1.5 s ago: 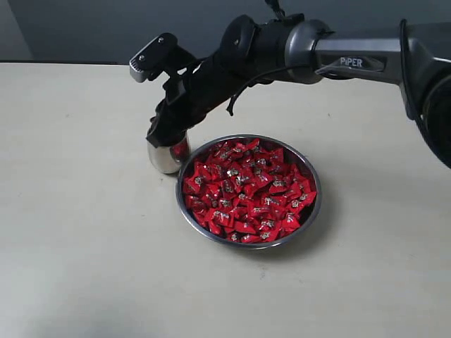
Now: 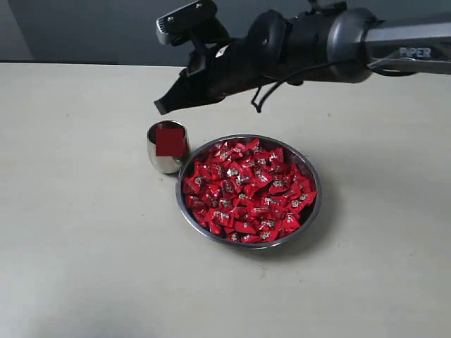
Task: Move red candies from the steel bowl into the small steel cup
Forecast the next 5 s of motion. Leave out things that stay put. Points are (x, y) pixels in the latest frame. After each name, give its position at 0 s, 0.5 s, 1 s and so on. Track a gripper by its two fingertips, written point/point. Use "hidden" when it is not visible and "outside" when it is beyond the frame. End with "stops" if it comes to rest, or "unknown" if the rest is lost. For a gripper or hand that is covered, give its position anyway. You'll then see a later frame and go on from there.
robot's right gripper: (182, 93)/(182, 93) (289, 145)/(290, 145) (299, 163)/(300, 163) (300, 165)/(300, 165) (293, 135)/(294, 135) (305, 160)/(305, 159) (283, 160)/(293, 154) (274, 159)/(288, 150) (265, 163)/(278, 154) (262, 163)/(274, 154) (263, 162)/(275, 152)

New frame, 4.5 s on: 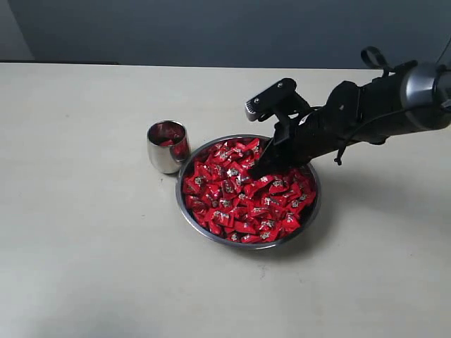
robot's right gripper: (262, 163)/(274, 154) (263, 162)/(275, 152) (264, 172)/(275, 162) (266, 172)/(273, 166) (270, 166)/(270, 165) (268, 135)/(268, 135) (263, 116)/(263, 115) (220, 98)/(220, 98) (170, 95)/(170, 95) (164, 112)/(164, 112) (161, 101)/(161, 100)

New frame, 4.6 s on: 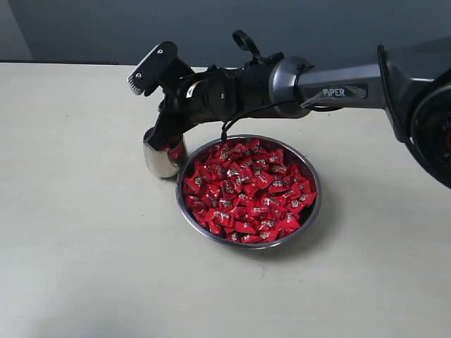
robot's right gripper: (164, 114)/(164, 114) (159, 94)/(160, 94) (160, 113)/(161, 112) (148, 128)/(148, 127) (151, 132)/(151, 131) (152, 134)/(152, 133) (151, 130)/(151, 130) (154, 126)/(155, 126) (153, 136)/(159, 125) (152, 137)/(161, 124) (185, 104)/(186, 104)

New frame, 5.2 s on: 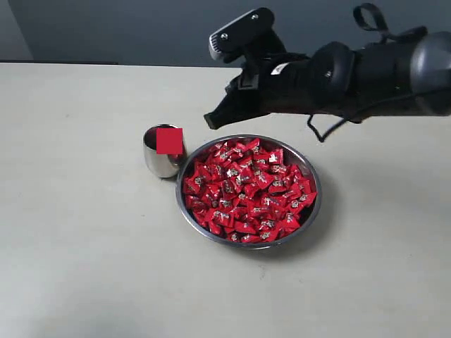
robot's right gripper: (228, 93)/(228, 93) (288, 160)/(288, 160) (289, 162)/(289, 162) (276, 170)/(296, 158) (252, 170)/(270, 159) (261, 175)/(279, 166) (259, 182)/(274, 174) (246, 187)/(260, 179) (254, 180)/(254, 180) (253, 179)/(253, 179) (269, 173)/(269, 173)

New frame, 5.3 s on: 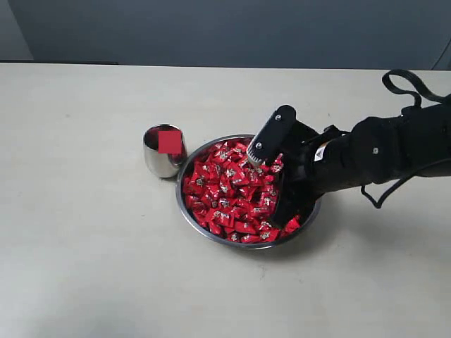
robot's right gripper: (276, 185)/(276, 185) (273, 188)/(281, 167) (270, 192)/(277, 172) (267, 190)/(273, 170) (264, 184)/(271, 163) (263, 181)/(270, 161) (268, 179)/(270, 172) (270, 183)/(272, 175) (266, 190)/(278, 167) (266, 191)/(278, 169) (265, 183)/(276, 164)

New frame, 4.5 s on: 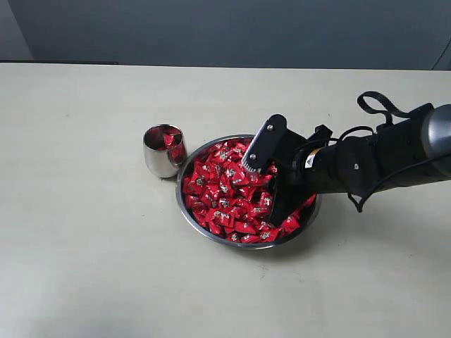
red wrapped candy: hidden hidden hidden hidden hidden (262, 102) (231, 89) (202, 100) (182, 115) (163, 131) (164, 130)
robot's right gripper: (266, 192)/(279, 169) (264, 183)/(277, 163) (267, 183)/(274, 171) (271, 172)/(271, 172) (272, 139)/(272, 138) (267, 103)/(267, 103) (234, 93)/(234, 93) (185, 91)/(185, 91) (161, 124)/(161, 124) (164, 127)/(164, 127) (167, 125)/(167, 125)

